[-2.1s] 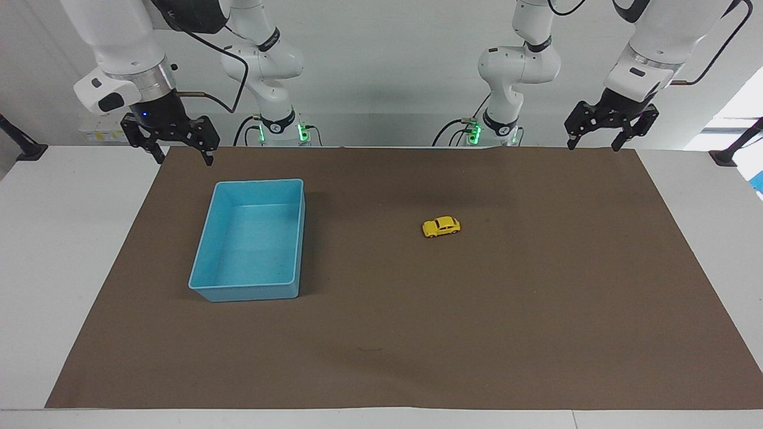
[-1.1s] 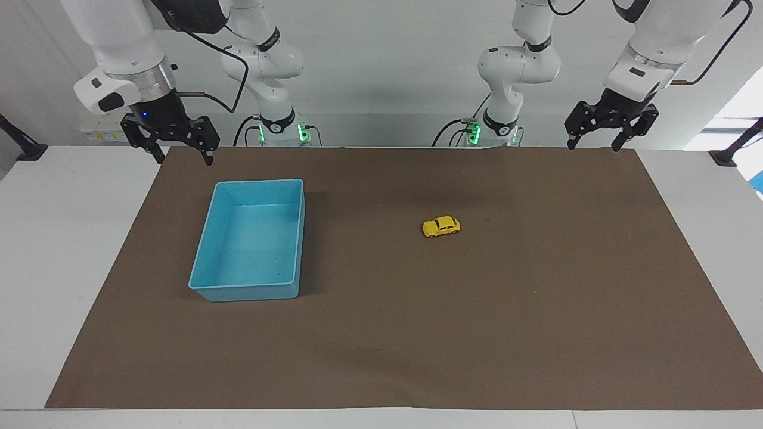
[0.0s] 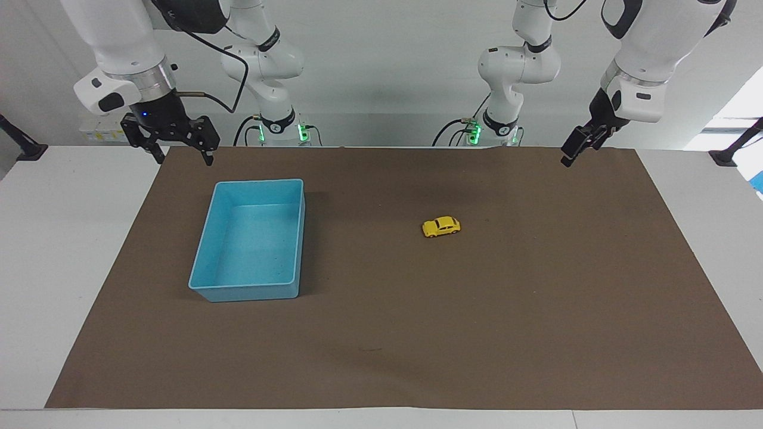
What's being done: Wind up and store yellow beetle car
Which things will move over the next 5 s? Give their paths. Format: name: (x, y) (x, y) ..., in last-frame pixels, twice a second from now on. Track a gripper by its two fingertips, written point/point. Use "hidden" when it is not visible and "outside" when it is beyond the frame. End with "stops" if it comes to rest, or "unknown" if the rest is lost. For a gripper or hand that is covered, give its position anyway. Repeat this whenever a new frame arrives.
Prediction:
yellow beetle toy car: (441, 226) (441, 226) (441, 226) (441, 226) (441, 226) (441, 226) (441, 226) (441, 226) (439, 225) (446, 225) (468, 223)
robot's left gripper: (568, 163)/(595, 147) (551, 183)/(563, 158) (547, 195)/(546, 167) (536, 200)/(526, 170) (489, 213)/(474, 184) (457, 234)/(442, 208) (456, 237)/(440, 213) (450, 237)/(435, 213) (442, 231)/(436, 220) (449, 230)/(443, 219) (475, 229)/(469, 218)

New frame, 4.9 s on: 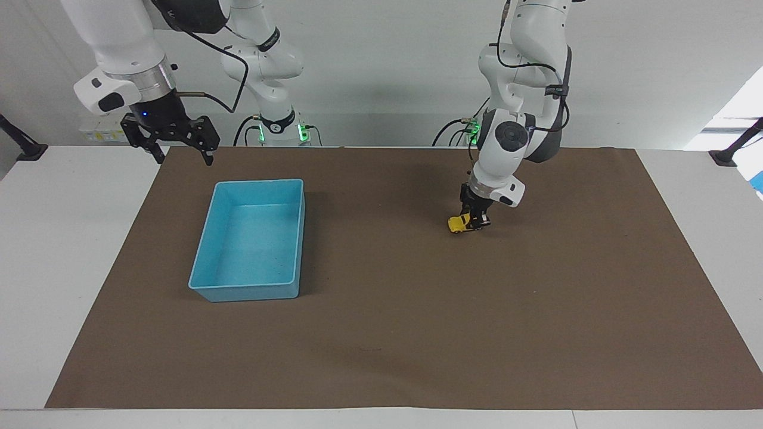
yellow beetle toy car: (466, 223) (475, 223) (478, 223) (474, 224) (442, 233) (342, 256) (325, 262) stops
robot's left gripper: (470, 229)/(465, 218) (478, 229)/(472, 218) (482, 230)/(475, 218) (491, 237)/(480, 218) (502, 241)/(485, 215) (504, 242)/(488, 216) (510, 240)/(497, 211) (514, 232)/(510, 204) (528, 229)/(539, 207) (538, 221)/(563, 209) (554, 197)/(590, 196)
robot's right gripper: (163, 160)/(208, 162) (163, 160)/(208, 162) (163, 160)/(208, 162) (163, 160)/(208, 162) (163, 160)/(208, 162) (164, 161)/(210, 162) (170, 161)/(214, 162) (180, 171)/(220, 177) (220, 186)/(253, 201) (263, 206)/(284, 230) (299, 216)/(310, 244)

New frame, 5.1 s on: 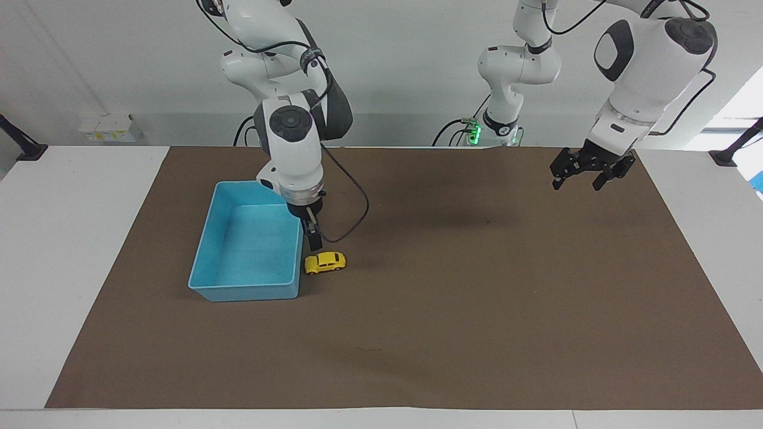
yellow beetle toy car: (324, 262) (324, 262) (323, 262) (323, 260) (325, 255) (327, 249) (307, 233) (282, 233) (272, 234) (262, 228) (254, 222)
robot's left gripper: (558, 187)/(595, 188) (573, 153)/(613, 154) (575, 149)/(616, 150) (576, 146)/(618, 147) stops
robot's right gripper: (305, 219)/(314, 248) (326, 233)/(331, 261) (326, 239)/(327, 266) (323, 252)/(323, 265) (327, 246)/(328, 259) (331, 240)/(332, 252) (311, 221)/(311, 234) (281, 222)/(284, 235) (273, 223)/(281, 234) (256, 216)/(270, 223) (245, 209)/(260, 211)

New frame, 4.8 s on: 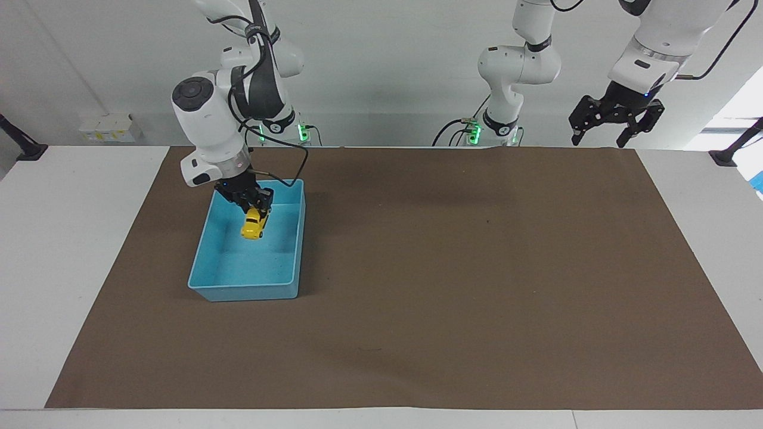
robot's right gripper: (249, 212)/(264, 215) (246, 212)/(262, 212) (249, 220)/(264, 220) (254, 220)/(268, 220) (248, 218)/(276, 218) (220, 211)/(254, 212) (179, 199)/(217, 202) (145, 181)/(184, 186) (142, 152)/(183, 159) (145, 153)/(186, 158) (151, 153)/(193, 159)

